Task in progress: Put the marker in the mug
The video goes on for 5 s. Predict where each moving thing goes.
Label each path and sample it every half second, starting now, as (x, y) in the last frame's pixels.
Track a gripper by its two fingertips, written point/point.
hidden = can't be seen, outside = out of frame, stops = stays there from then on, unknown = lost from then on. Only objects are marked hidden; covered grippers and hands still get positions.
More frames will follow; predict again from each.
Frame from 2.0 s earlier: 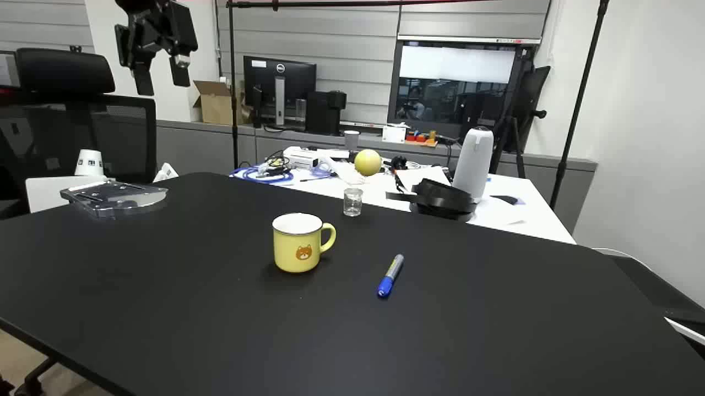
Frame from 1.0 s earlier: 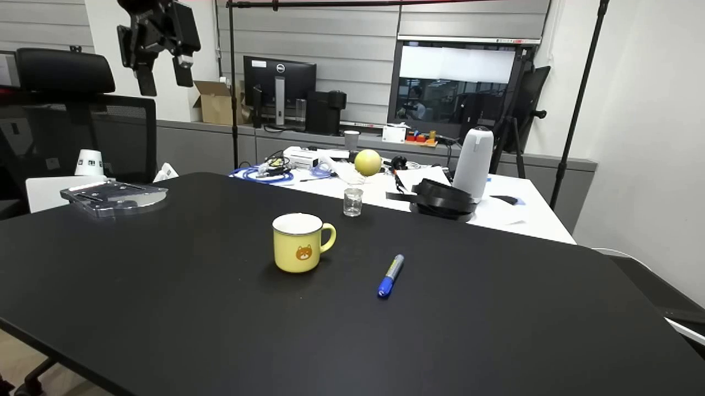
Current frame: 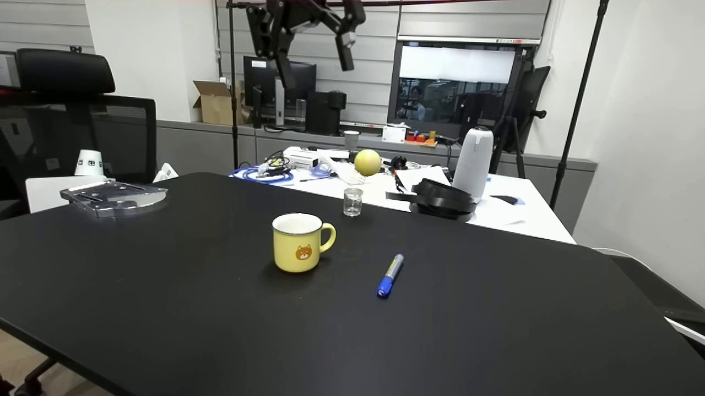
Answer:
gripper: (345, 70)/(292, 86) (366, 76)/(310, 89) (425, 114)/(359, 112) (500, 167)/(429, 159) (492, 180)/(429, 173) (474, 201)/(421, 193) (437, 244)/(391, 235) (424, 258)/(380, 248) (416, 268)/(372, 256) (407, 273)/(378, 265) (398, 270)/(388, 268)

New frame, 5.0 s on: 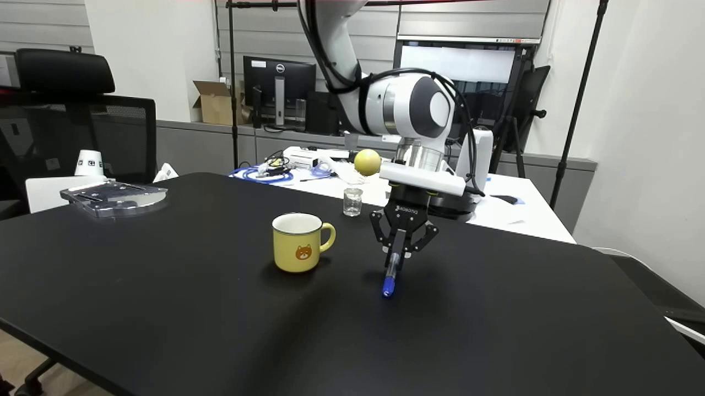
blue-capped marker: (392, 275) (396, 268) (390, 228) (368, 186) (335, 170) (319, 181) (316, 188) (316, 192) (316, 197) (303, 207) (293, 207)
gripper: (398, 270)/(388, 268) (403, 264)/(393, 262) (397, 225)/(387, 223) (377, 181)/(366, 181) (343, 172)/(332, 172) (326, 185)/(315, 183) (324, 209)/(313, 207) (324, 207)/(314, 205) (322, 203)/(312, 201) (310, 211)/(299, 209) (299, 210)/(289, 208)

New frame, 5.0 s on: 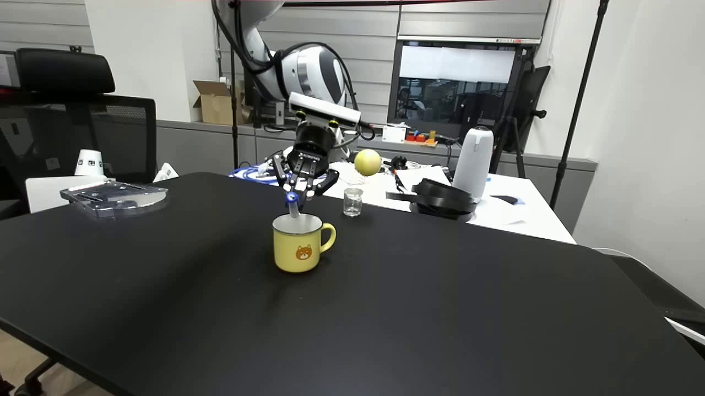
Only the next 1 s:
blue-capped marker: (293, 207) (295, 209) (294, 235)
gripper: (299, 210)/(289, 208) (301, 213)/(291, 210) (316, 224)/(283, 213)

